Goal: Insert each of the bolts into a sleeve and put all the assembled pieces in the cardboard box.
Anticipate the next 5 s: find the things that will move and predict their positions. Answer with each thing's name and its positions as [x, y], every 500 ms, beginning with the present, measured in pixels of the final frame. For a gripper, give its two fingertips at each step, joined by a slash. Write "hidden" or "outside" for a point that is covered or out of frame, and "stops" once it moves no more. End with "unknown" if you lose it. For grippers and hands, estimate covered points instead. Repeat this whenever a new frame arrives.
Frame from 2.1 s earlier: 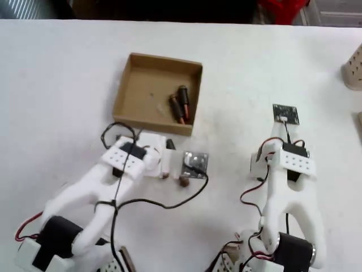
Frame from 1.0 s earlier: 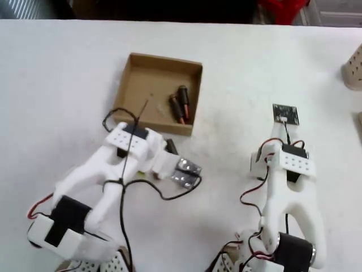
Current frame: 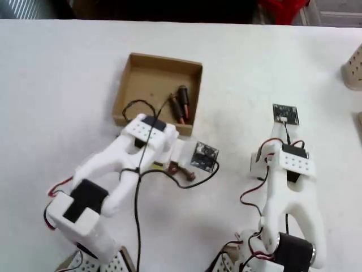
rusty bolt: [157, 164] [159, 163] [164, 167] hidden hidden hidden [146, 174] [139, 172] stops
rusty bolt: [177, 168] [178, 163] [182, 161] [184, 160] hidden hidden [184, 160] stops
left gripper: [161, 160]/[158, 168] [162, 159]/[159, 167] [165, 164]/[166, 171] [169, 167]/[171, 175] [170, 169]/[171, 177] [162, 168]/[165, 174] [146, 164]/[153, 168] [138, 162]/[145, 164] stops

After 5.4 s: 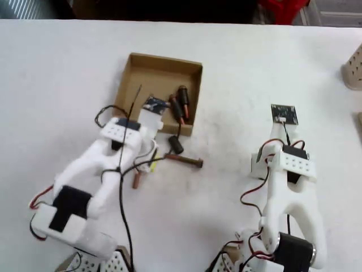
rusty bolt: [140, 172] [128, 163] [116, 154] hidden hidden hidden hidden hidden hidden [92, 116] [98, 118]
black sleeve: hidden hidden hidden hidden hidden [151, 144] [140, 132] [139, 133] [127, 152] [127, 152] hidden
left gripper: [139, 163]/[147, 165] [127, 156]/[134, 158] [114, 148]/[122, 150] [94, 143]/[102, 143] [82, 141]/[89, 140] [79, 140]/[87, 138] [79, 139]/[87, 138] [77, 139]/[85, 137] [82, 134]/[89, 134] [87, 120]/[95, 120] [95, 116]/[103, 116]
right gripper: [265, 170]/[275, 171] [252, 170]/[261, 170] [238, 171]/[248, 169] [194, 171]/[203, 167] [169, 159]/[178, 155] [150, 148]/[159, 143] [136, 135]/[145, 130] [134, 136]/[144, 131] [123, 157]/[132, 150] stops

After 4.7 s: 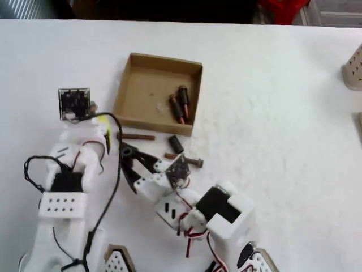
rusty bolt: [92, 116] [101, 119] [110, 122] [118, 124] [119, 126] [121, 128] [123, 131] [128, 138] [132, 143] [134, 148] [138, 150]
black sleeve: [127, 152] hidden hidden hidden hidden hidden hidden hidden hidden hidden [138, 149]
left gripper: [89, 114]/[97, 114] [98, 117]/[106, 117] [108, 120]/[115, 121] [115, 122]/[123, 123] [116, 124]/[124, 125] [118, 126]/[126, 128] [120, 129]/[128, 131] [124, 135]/[132, 138] [128, 140]/[135, 143] [125, 142]/[144, 145] [110, 138]/[130, 140]
right gripper: [123, 156]/[132, 149] [123, 156]/[132, 149] [123, 156]/[132, 149] [123, 156]/[132, 149] [123, 157]/[132, 149] [124, 157]/[133, 149] [124, 156]/[133, 149] [126, 154]/[135, 147] [128, 152]/[137, 146] [130, 153]/[139, 147] [134, 151]/[143, 146]

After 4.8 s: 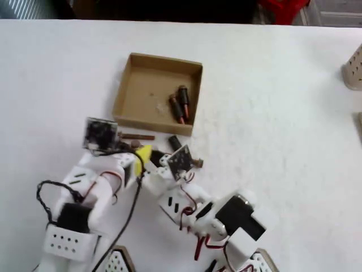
rusty bolt: [136, 151] [142, 148] [169, 132] [179, 105] [186, 92] hidden hidden [194, 100] hidden hidden [195, 98]
black sleeve: [136, 151] [142, 147] [169, 130] [179, 102] hidden hidden hidden hidden hidden hidden [195, 92]
left gripper: [123, 142]/[149, 146] [90, 132]/[102, 131] [72, 150]/[83, 149] [78, 174]/[88, 174] [79, 179]/[89, 179] stops
right gripper: [131, 153]/[140, 147] [137, 149]/[147, 144] [164, 133]/[174, 129] [174, 106]/[184, 103] [181, 92]/[191, 89] [184, 92]/[195, 89] [187, 95]/[199, 92] [198, 94]/[211, 91] [193, 129]/[205, 125] [183, 146]/[195, 141] [167, 148]/[180, 141]

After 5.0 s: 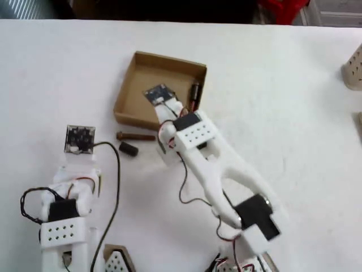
left gripper: [80, 180]/[90, 180] [80, 180]/[90, 180] [81, 180]/[91, 180] [82, 180]/[92, 181] [88, 171]/[100, 174] [144, 161]/[152, 170] [184, 160]/[187, 172] [190, 160]/[191, 173] [188, 160]/[188, 173] [191, 160]/[192, 170] [190, 158]/[193, 164]
right gripper: [167, 148]/[180, 141] [169, 147]/[182, 141] [191, 149]/[202, 144] [213, 150]/[223, 148] [248, 164]/[257, 164] [273, 181]/[282, 183] [278, 186]/[287, 188] stops

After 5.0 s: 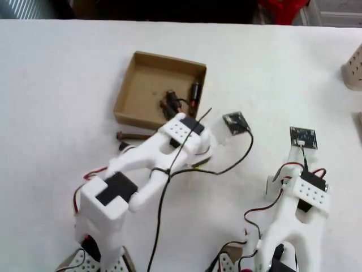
rusty bolt: hidden [162, 142] [129, 140] hidden hidden hidden hidden hidden hidden hidden [72, 130]
black sleeve: hidden hidden hidden hidden [167, 138] [133, 133] [123, 137] [128, 132] [125, 150] stops
left gripper: [190, 158]/[193, 164] [166, 139]/[172, 143] [126, 135]/[134, 137] [87, 146]/[94, 146] [56, 158]/[63, 156] [53, 160]/[60, 158] [53, 161]/[61, 159] [53, 161]/[61, 159] [53, 160]/[60, 158] [61, 145]/[68, 143] [69, 129]/[77, 126]
right gripper: [277, 188]/[286, 189] [277, 188]/[286, 189] [264, 178]/[274, 180] [220, 159]/[229, 158] [162, 142]/[172, 138] [128, 137]/[138, 131] [118, 141]/[127, 133] [123, 136]/[133, 129] [120, 154]/[130, 146] stops

